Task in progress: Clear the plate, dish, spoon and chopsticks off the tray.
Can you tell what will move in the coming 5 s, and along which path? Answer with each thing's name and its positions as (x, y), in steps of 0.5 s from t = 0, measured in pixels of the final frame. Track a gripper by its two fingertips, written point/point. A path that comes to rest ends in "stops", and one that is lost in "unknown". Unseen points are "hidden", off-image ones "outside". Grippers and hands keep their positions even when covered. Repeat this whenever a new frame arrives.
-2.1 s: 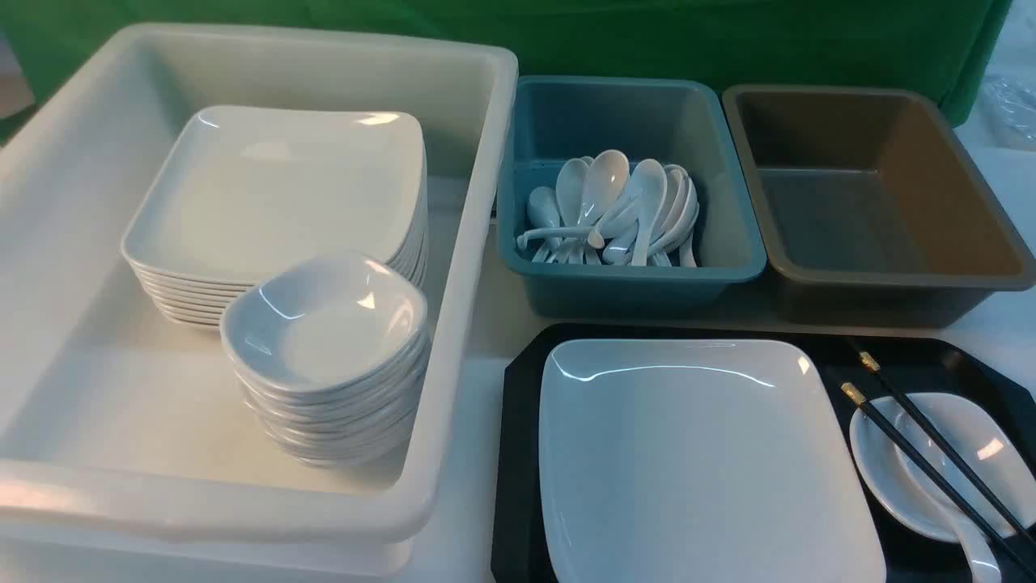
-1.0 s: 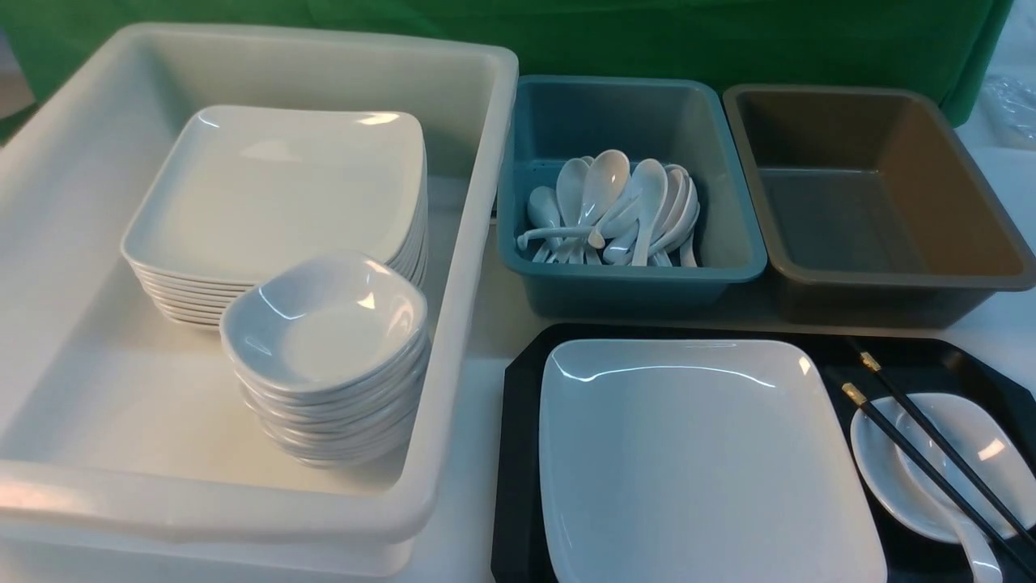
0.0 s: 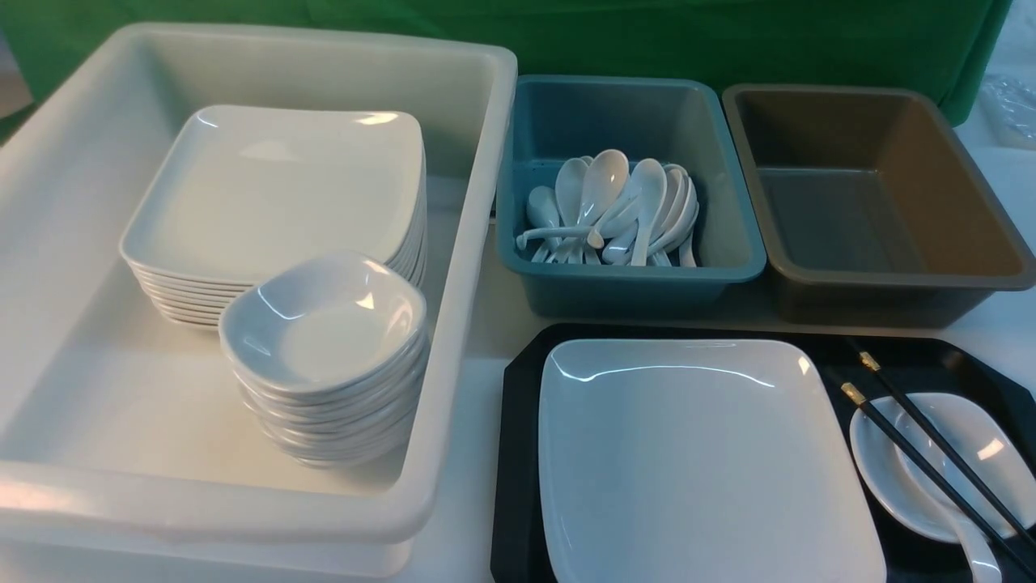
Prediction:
black chopstick with gold band: (939, 479) (939, 479) (939, 479) (939, 479) (939, 479) (939, 479) (944, 473) (948, 470) (951, 468) (944, 394) (919, 211)
black chopstick with gold band: (949, 450) (949, 450) (949, 450) (949, 450) (949, 450) (949, 450) (949, 450) (949, 451) (949, 453) (941, 384) (922, 210)
robot's left gripper: outside (70, 360)/(71, 360) (303, 438)/(305, 438) (334, 359)/(335, 360) (192, 477)/(194, 480) (143, 497)/(145, 499) (138, 489)/(140, 493) (138, 489)/(140, 493) (138, 489)/(140, 493) (138, 489)/(141, 493) (56, 314)/(58, 318)
robot's right gripper: outside outside outside (1022, 455)/(1032, 451) (959, 425)/(987, 412) (909, 459)/(962, 436) (913, 454)/(967, 431) (916, 453)/(955, 436) (918, 464)/(953, 450) (942, 450)/(956, 443) (897, 226)/(913, 224)

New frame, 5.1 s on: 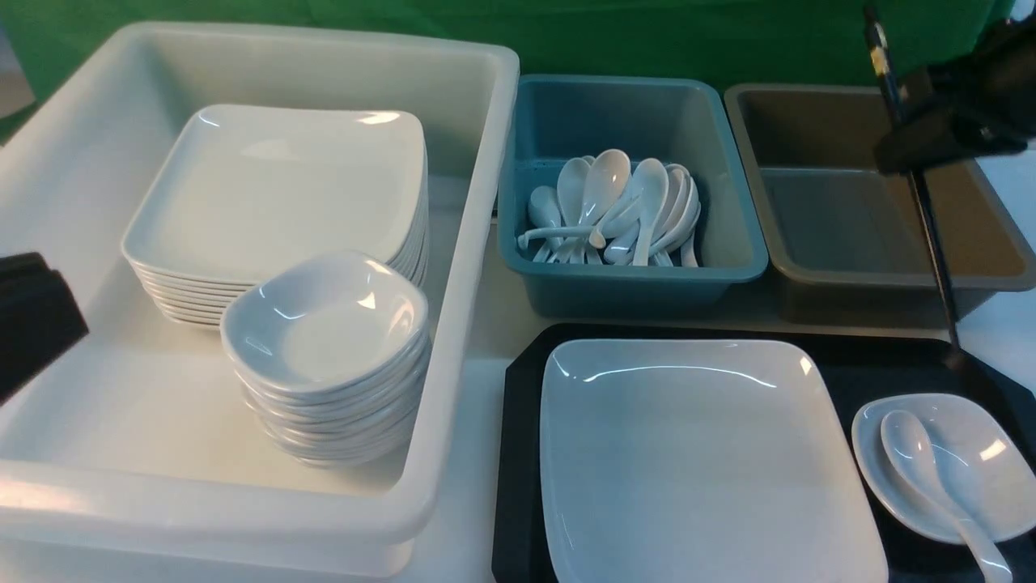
black chopstick with gold band: (915, 175) (833, 200) (783, 216) stops
black chopstick with gold band: (918, 175) (855, 204) (818, 222) stops
white soup spoon: (934, 484) (934, 484) (938, 484) (947, 483) (956, 483) (959, 470) (777, 155) (686, 152) (652, 207) stops
small white dish: (945, 466) (945, 466) (947, 467) (950, 470) (953, 473) (955, 475) (955, 475) (955, 475) (955, 475) (955, 475) (967, 449)
robot's left gripper: (48, 296)/(51, 299) (65, 290)/(68, 293) (63, 291)/(66, 295) (78, 322)/(81, 325) (89, 342)/(92, 346) (83, 332)/(86, 335) (79, 325)/(82, 329) (104, 374)/(106, 377) (105, 388)/(107, 391) (110, 395)/(112, 399) (113, 403)/(116, 407)
robot's right gripper: (882, 163)/(897, 165) (862, 92)/(879, 100) (924, 111)/(951, 115) (959, 440)/(1013, 430) (933, 497)/(989, 494) (936, 498)/(966, 495) (739, 138)/(766, 138) (663, 154)/(712, 158) (923, 452)/(965, 427) (902, 540)/(950, 490) (909, 536)/(929, 513)

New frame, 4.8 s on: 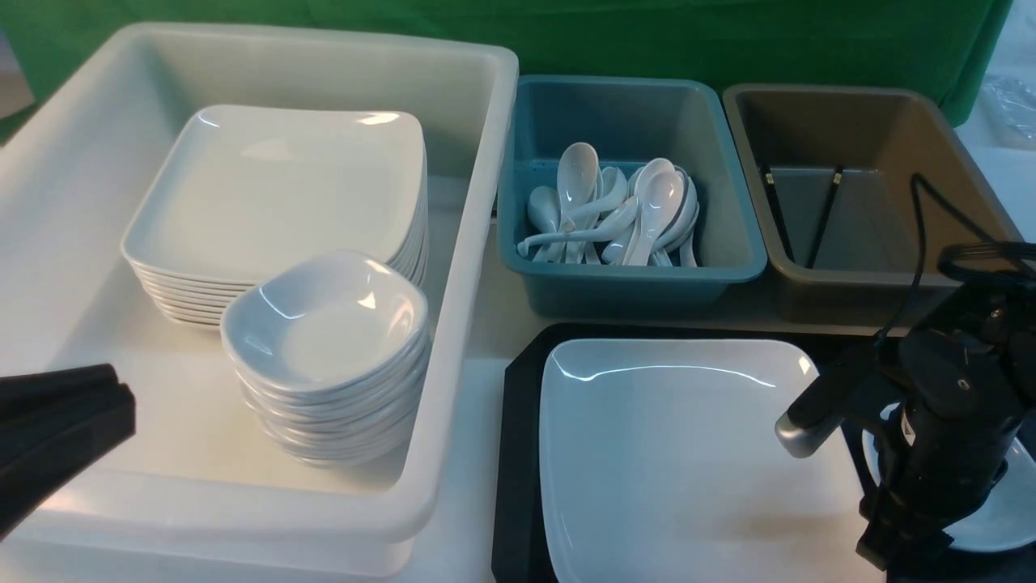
small white dish: (955, 475) (985, 411) (656, 191) (308, 267) (319, 304) stops
robot's left gripper: (112, 401)/(115, 405) (113, 404)/(116, 408) outside outside outside outside (307, 465)/(309, 468) (569, 557)/(569, 564) (601, 531)/outside (614, 537)/outside (596, 571)/outside
robot's right gripper: (898, 545)/(935, 500) (937, 483)/(944, 476) (637, 266)/(645, 257) (259, 332)/(264, 322) (313, 367)/(339, 298) (339, 217)/(381, 159) (837, 422)/(850, 406) outside outside stops

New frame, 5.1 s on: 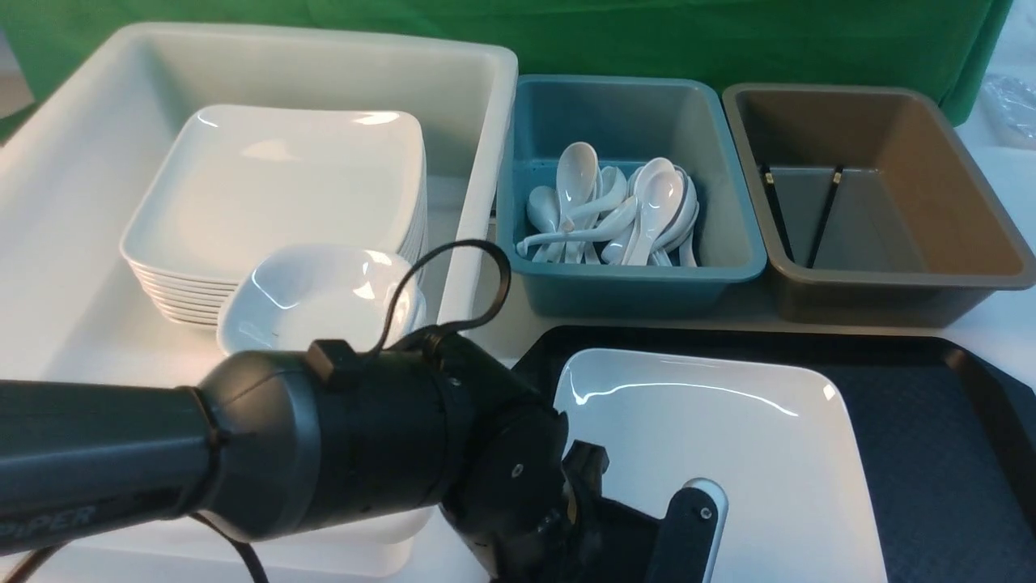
white square plate: (707, 487) (703, 467) (707, 462) (714, 477) (604, 313) (493, 148) (371, 55) (268, 173) stops
robot's left gripper: (589, 580)/outside (591, 559)/outside (608, 561)/outside outside (734, 521)/(733, 528) (642, 274)/(643, 282) (342, 131)/(345, 136) (313, 193)/(315, 197) (328, 198)/(331, 201) (345, 187)/(361, 203) (353, 162)/(391, 197)

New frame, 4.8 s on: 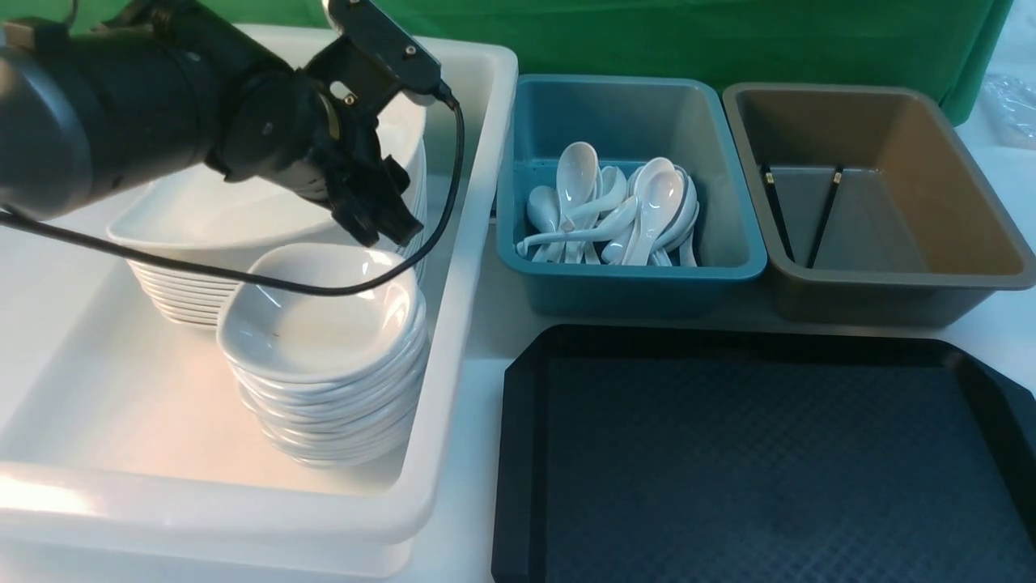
robot's left gripper: (350, 165)/(383, 196) (352, 121)/(396, 151) (274, 155)/(275, 156) (229, 336)/(230, 336) (265, 460)/(266, 460) (277, 471)/(278, 472) (279, 472)/(280, 473) (279, 472)/(280, 473) (279, 472)/(280, 473) (143, 425)/(144, 426) outside

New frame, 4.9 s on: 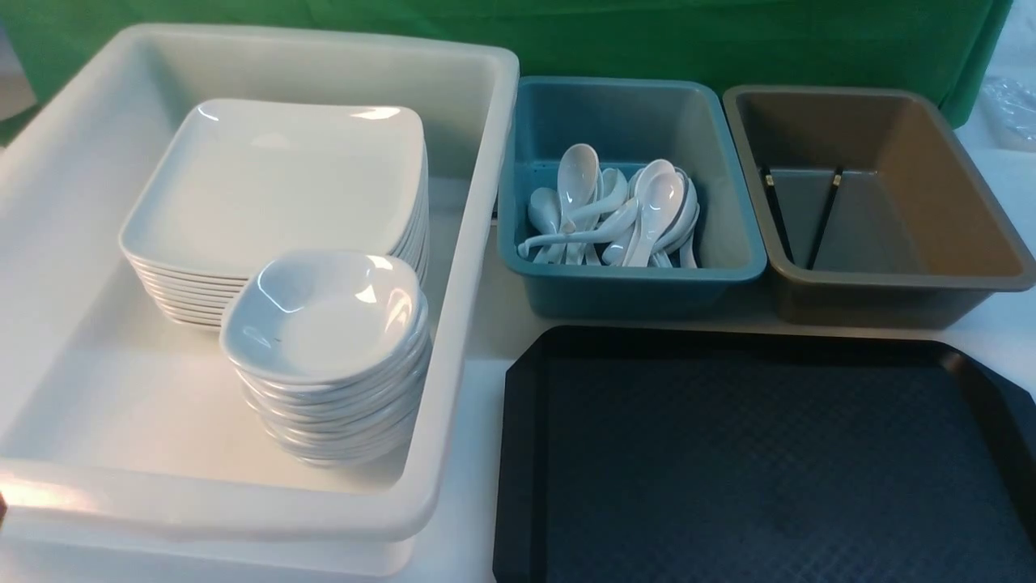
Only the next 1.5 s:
robot's left gripper: outside outside/(0, 519) stops

